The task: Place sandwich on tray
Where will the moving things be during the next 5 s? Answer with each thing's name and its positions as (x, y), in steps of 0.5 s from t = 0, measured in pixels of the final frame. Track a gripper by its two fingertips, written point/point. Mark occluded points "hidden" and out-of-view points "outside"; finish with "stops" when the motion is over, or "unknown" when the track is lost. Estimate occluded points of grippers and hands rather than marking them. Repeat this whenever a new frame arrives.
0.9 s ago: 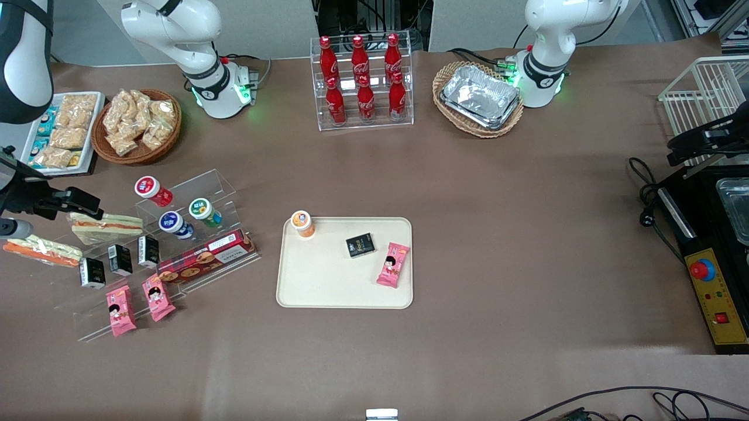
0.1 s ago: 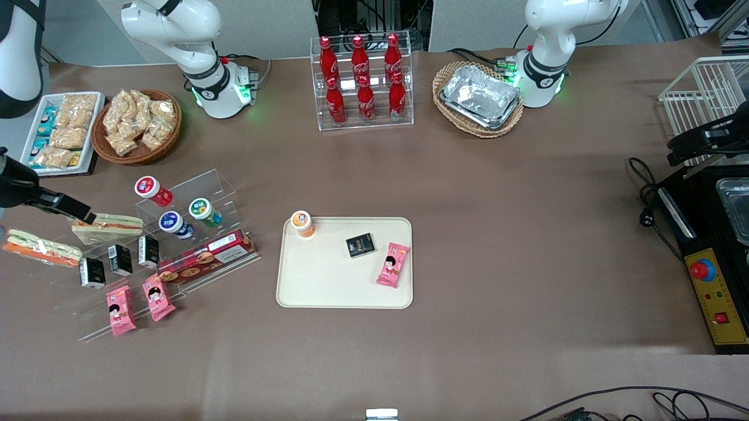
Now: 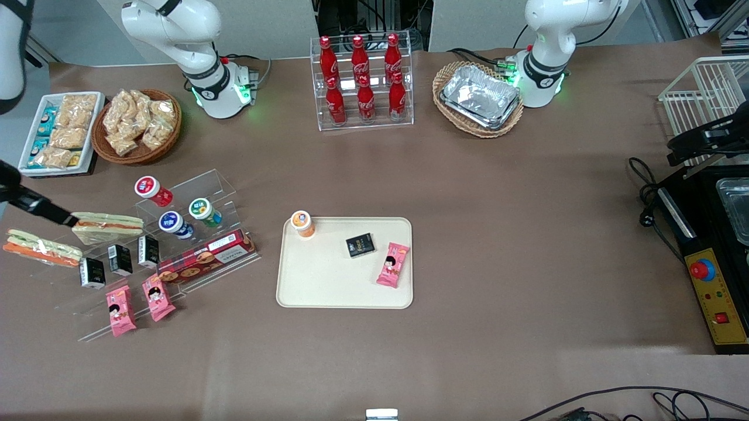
wrapped sandwich: (42, 249) (42, 249) (42, 249) (42, 249) (43, 250) (44, 250) (43, 250) (41, 248) (39, 247) (88, 249) (189, 248)
gripper: (45, 206)/(77, 223) (20, 198)/(28, 232) (21, 209)/(5, 247) (27, 213)/(12, 250) (35, 222)/(18, 256) (39, 231)/(22, 264) (43, 245)/(34, 261) (33, 253)/(28, 261) (17, 247)/(13, 255) (80, 246)/(77, 254) (182, 244)/(180, 253)

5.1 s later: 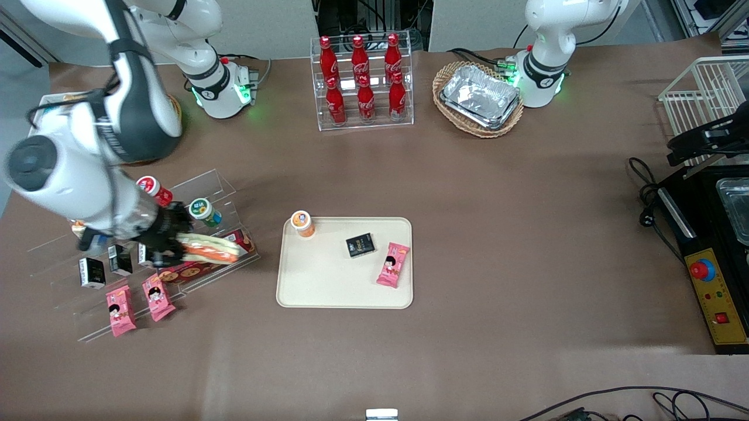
wrapped sandwich: (208, 248) (267, 257) (307, 266) (326, 272) (331, 278) (334, 282) (333, 285) stops
gripper: (196, 244)/(194, 253) (254, 250)/(253, 258) (295, 263)/(294, 270) (316, 269)/(315, 276) (320, 273)/(319, 280) (323, 280)/(323, 287) (326, 280)/(326, 287) (324, 278)/(320, 300) (320, 274)/(316, 304) (286, 261)/(289, 294) (199, 250)/(215, 281)

